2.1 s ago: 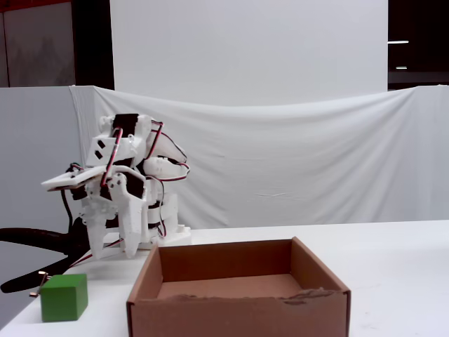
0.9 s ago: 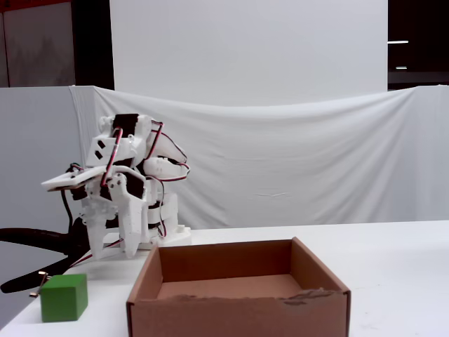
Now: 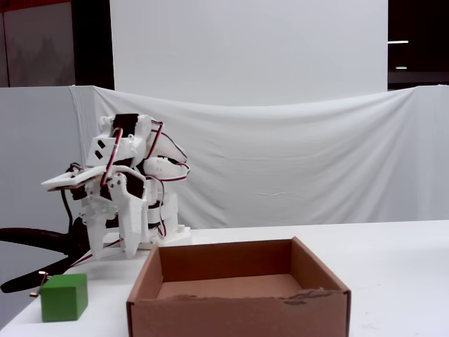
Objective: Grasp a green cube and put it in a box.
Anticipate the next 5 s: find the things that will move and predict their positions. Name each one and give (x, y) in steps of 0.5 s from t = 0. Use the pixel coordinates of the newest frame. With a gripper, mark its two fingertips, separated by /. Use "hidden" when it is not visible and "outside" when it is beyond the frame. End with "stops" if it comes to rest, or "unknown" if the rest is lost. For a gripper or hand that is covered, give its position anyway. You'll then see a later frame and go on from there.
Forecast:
green cube: (64, 298) (64, 298) (64, 298) (64, 298) (64, 298) (64, 298) (64, 298) (62, 298) (59, 298) (56, 298) (52, 297)
white robot gripper: (98, 258)/(130, 258) (99, 260)/(132, 258) (98, 255)/(133, 254) (90, 242)/(127, 242) (73, 242)/(115, 241) (52, 261)/(100, 259) (30, 280)/(86, 277) (19, 291)/(77, 288) (10, 298)/(70, 295) (13, 289)/(70, 287) (14, 282)/(73, 280)

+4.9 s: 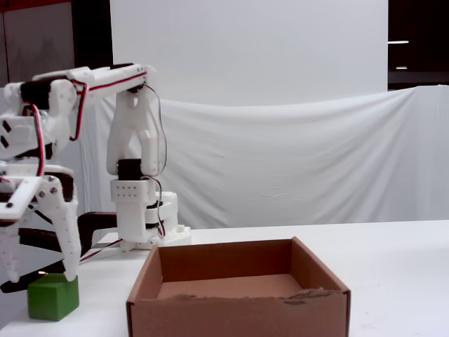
green cube: (53, 297) (48, 297) (48, 297) (45, 297) (41, 297) (37, 296) (35, 296) (35, 296) (38, 293) (75, 278) (120, 259)
white robot gripper: (15, 282)/(71, 281) (11, 282)/(79, 276) (5, 289)/(72, 285) (4, 293)/(66, 291) (2, 298)/(60, 297) (4, 295)/(56, 294) (5, 293)/(57, 292) (8, 295)/(59, 294) (14, 293)/(61, 292) (54, 278)/(97, 274) (101, 260)/(142, 252)

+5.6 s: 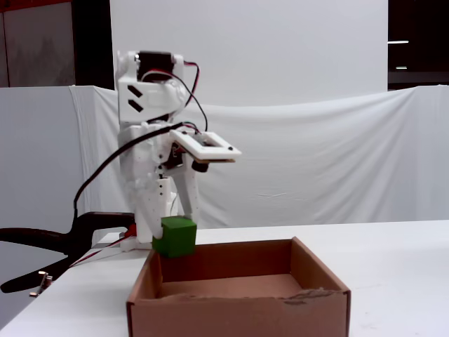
green cube: (175, 237) (186, 252) (194, 266) (194, 272) (194, 277) stops
white robot gripper: (159, 238)/(195, 225) (170, 254)/(205, 240) (179, 268)/(213, 253) (180, 276)/(213, 260) (177, 275)/(211, 262) (149, 255)/(192, 247) (102, 251)/(138, 251) (100, 259)/(130, 256) stops

